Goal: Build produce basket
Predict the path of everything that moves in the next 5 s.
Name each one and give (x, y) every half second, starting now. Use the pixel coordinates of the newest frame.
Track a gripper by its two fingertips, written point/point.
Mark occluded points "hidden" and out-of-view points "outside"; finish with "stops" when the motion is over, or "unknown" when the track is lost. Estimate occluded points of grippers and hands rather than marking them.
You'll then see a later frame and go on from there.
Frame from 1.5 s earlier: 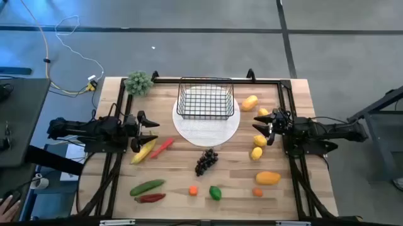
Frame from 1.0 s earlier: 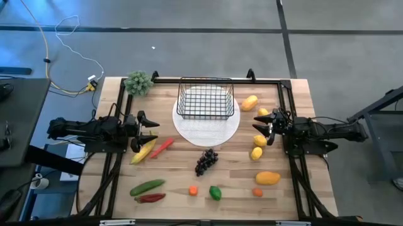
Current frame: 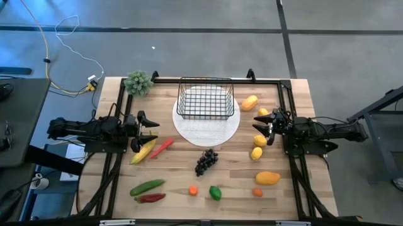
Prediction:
robot's right gripper: (252, 124)/(253, 119) (252, 124)/(253, 119) (252, 124)/(253, 119) (252, 124)/(253, 119) (252, 127)/(253, 120) (254, 131)/(256, 123) (259, 136)/(264, 131) (258, 136)/(266, 135) (256, 147)/(267, 150) (251, 149)/(263, 153) (251, 150)/(263, 154)

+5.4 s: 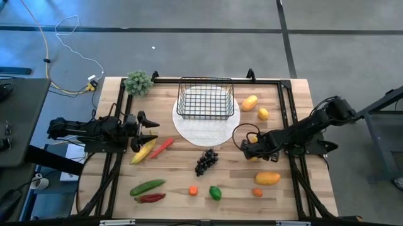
yellow lemon: (254, 154) hidden hidden (226, 107) (226, 90) (225, 86) (223, 91) (222, 95) (223, 100) stops
robot's left gripper: (160, 126)/(158, 136) (160, 127)/(158, 136) (160, 127)/(158, 136) (159, 126)/(157, 135) (159, 126)/(156, 132) (159, 121)/(156, 124) (158, 120)/(156, 123) (158, 120)/(156, 123) (156, 120)/(156, 126) (162, 128)/(165, 136) (163, 132)/(168, 141)
robot's right gripper: (249, 153)/(257, 156) (239, 152)/(246, 154) (225, 133)/(231, 133) (221, 109)/(226, 107) (224, 89)/(229, 87) (220, 92)/(225, 90) (220, 95)/(226, 92) (218, 92)/(225, 88) (219, 85)/(226, 82) stops

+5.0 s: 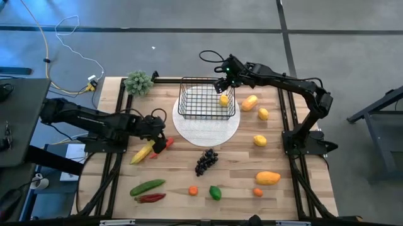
red carrot: (162, 148) (162, 148) (162, 148) (162, 148) (164, 146) (178, 133) (187, 109) (194, 103) (198, 104) (204, 110) (206, 111)
robot's left gripper: (163, 132)/(168, 141) (164, 134)/(169, 143) (163, 136)/(168, 145) (163, 138)/(167, 144) (171, 140)/(172, 142) (186, 129)/(187, 132) (194, 102)/(195, 105) (202, 90)/(203, 93) (205, 102)/(206, 104) (204, 103)/(205, 108) (204, 102)/(205, 109)
robot's right gripper: (220, 84)/(228, 80) (220, 84)/(228, 80) (220, 84)/(228, 80) (220, 84)/(228, 80) (220, 84)/(228, 80) (221, 81)/(229, 77) (223, 73)/(231, 69) (228, 62)/(236, 57) (234, 60)/(243, 56) (240, 67)/(249, 63) (242, 70)/(251, 65)

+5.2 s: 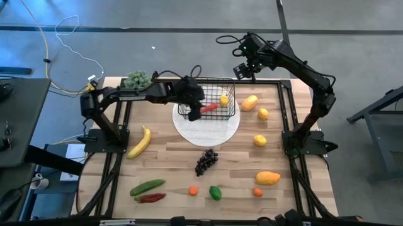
robot's left gripper: (204, 98)/(205, 105) (192, 76)/(195, 83) (188, 72)/(191, 79) (187, 73)/(190, 80) (187, 74)/(189, 81) (186, 75)/(189, 81) (186, 75)/(189, 81) (186, 75)/(189, 82) (186, 75)/(189, 82) (184, 78)/(186, 85) (183, 87)/(186, 93)
robot's right gripper: (244, 71)/(252, 67) (254, 75)/(264, 72) (255, 80)/(265, 75) (256, 89)/(263, 80) (260, 104)/(264, 94) (256, 104)/(263, 98) (261, 114)/(270, 110) (260, 114)/(271, 111) (262, 117)/(271, 115) (265, 115)/(270, 114) (252, 92)/(256, 92)

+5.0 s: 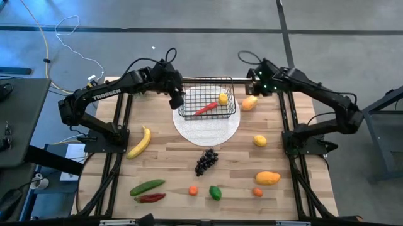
yellow lemon: hidden (227, 77) (222, 93) (222, 99) (214, 109) stops
robot's left gripper: (183, 87)/(186, 93) (185, 93)/(187, 99) (179, 101)/(182, 106) (176, 116)/(179, 121) (167, 128)/(170, 133) (149, 140)/(153, 149) (148, 161)/(151, 170) (146, 177)/(149, 187) (145, 178)/(148, 188) (147, 182)/(149, 191) (149, 183)/(151, 188)
robot's right gripper: (252, 92)/(256, 92) (226, 84)/(229, 83) (221, 100)/(225, 98) (222, 103)/(228, 99) (222, 103)/(228, 98) (223, 102)/(229, 97) (221, 99)/(227, 94) (222, 114)/(228, 108) (221, 125)/(227, 119) stops

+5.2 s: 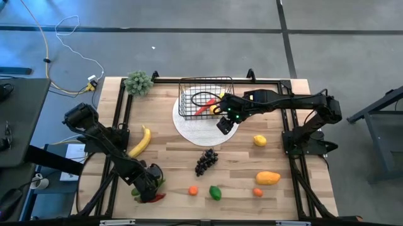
green cucumber: (148, 186) (161, 179) (180, 150) (191, 110) (198, 90) (203, 97) (201, 100) (200, 104) stops
robot's left gripper: (150, 183)/(151, 187) (164, 177)/(165, 181) (182, 148)/(183, 151) (194, 107)/(195, 110) (201, 87)/(203, 90) (207, 93)/(209, 97) (206, 101)/(208, 105) (205, 100)/(208, 107) (200, 96)/(202, 103) (190, 95)/(192, 103) (189, 101)/(191, 109)
robot's right gripper: (222, 125)/(228, 118) (224, 118)/(230, 112) (227, 107)/(233, 101) (228, 96)/(235, 91) (229, 92)/(238, 88) (230, 101)/(239, 99) (232, 103)/(241, 101) (231, 103)/(241, 102) (229, 115)/(238, 113) (232, 141)/(241, 137) (247, 158)/(257, 151)

